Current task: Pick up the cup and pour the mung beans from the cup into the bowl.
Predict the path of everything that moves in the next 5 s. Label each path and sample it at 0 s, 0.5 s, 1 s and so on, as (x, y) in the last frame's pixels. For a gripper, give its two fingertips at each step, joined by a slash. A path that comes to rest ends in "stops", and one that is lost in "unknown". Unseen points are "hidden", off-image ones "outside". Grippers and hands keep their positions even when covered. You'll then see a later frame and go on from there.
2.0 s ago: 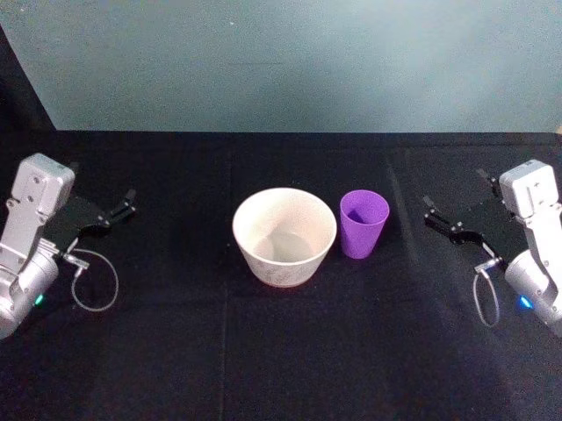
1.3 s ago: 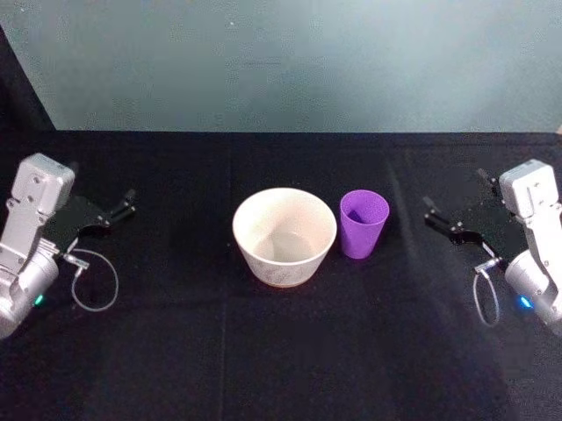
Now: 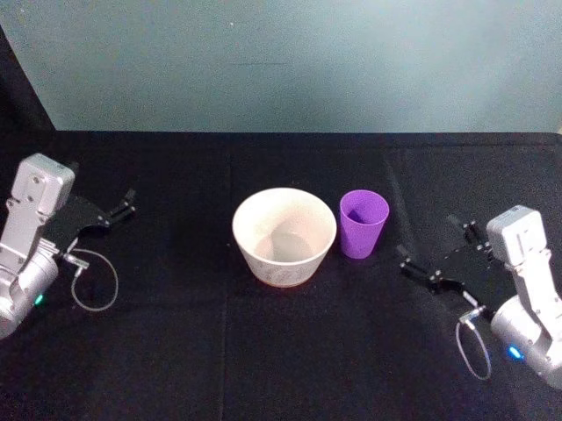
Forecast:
purple plastic cup: (363, 224) (363, 224) (363, 224) (363, 224) (363, 224) (363, 224) (364, 223) (371, 213) (382, 190) (384, 184) (384, 184)
robot's right gripper: (399, 254)/(446, 225) (359, 258)/(404, 231) (347, 247)/(391, 222) (341, 241)/(383, 216) (342, 236)/(383, 211) (339, 233)/(378, 208) (340, 231)/(372, 211) (352, 222)/(382, 204) (359, 197)/(391, 178) (360, 193)/(392, 173) (360, 194)/(391, 174)

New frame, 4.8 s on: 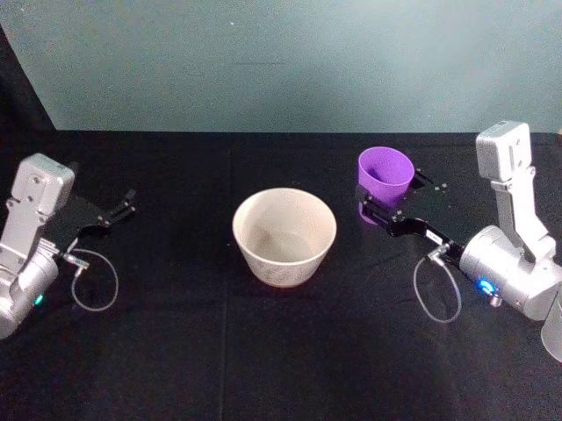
purple plastic cup: (384, 184) (384, 184) (384, 184) (384, 184) (384, 184) (384, 184) (384, 184) (384, 184) (383, 185) (379, 184) (363, 179)
robot's right gripper: (360, 194)/(392, 174) (359, 194)/(391, 174) (359, 194)/(391, 174) (359, 194)/(391, 174) (359, 194)/(391, 174) (359, 194)/(391, 174) (359, 194)/(391, 174) (359, 194)/(391, 174) (359, 194)/(391, 174) (357, 197)/(389, 173) (348, 195)/(377, 162)

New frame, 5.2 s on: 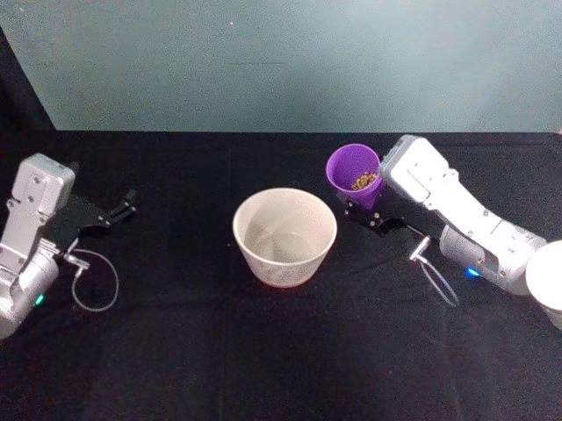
purple plastic cup: (357, 177) (343, 177) (328, 180) (316, 186) (314, 186) (312, 187) stops
green mung beans: (365, 185) (353, 186) (338, 190) (324, 195) (316, 198) (308, 201) (302, 206) (296, 216) (291, 226) (289, 230) (287, 233)
robot's right gripper: (343, 197)/(368, 160) (338, 201)/(352, 160) (327, 202)/(334, 160) (320, 201)/(317, 161) (314, 204)/(305, 165) (313, 202)/(301, 165) (313, 204)/(299, 169) stops

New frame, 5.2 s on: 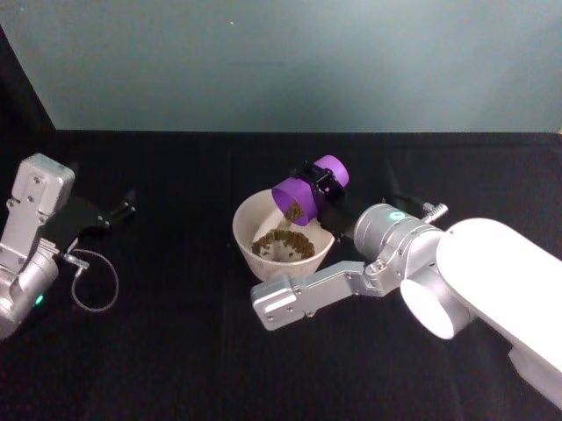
purple plastic cup: (309, 189) (309, 186) (307, 182) (301, 183) (313, 177) (331, 168) (348, 160) (360, 182) (372, 203) (376, 215) (376, 219)
green mung beans: (286, 234) (284, 239) (284, 245) stops
robot's right gripper: (313, 206)/(296, 173) (313, 200)/(294, 169) (313, 195)/(290, 168) (310, 192)/(281, 171) (308, 194)/(276, 177) (327, 190)/(311, 157) (347, 180)/(361, 140) (357, 193)/(387, 166) (354, 220)/(384, 202) (353, 220)/(383, 202) (354, 223)/(383, 206)

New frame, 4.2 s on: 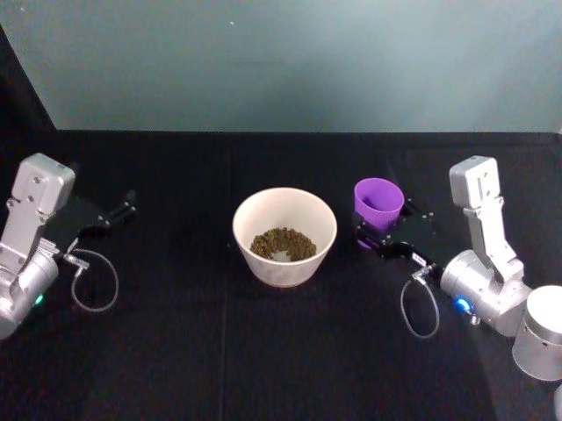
robot's right gripper: (355, 220)/(385, 203) (352, 222)/(382, 204) (353, 225)/(385, 207) (348, 218)/(389, 192) (367, 165)/(413, 136) (421, 153)/(471, 132) (423, 191)/(472, 174) stops

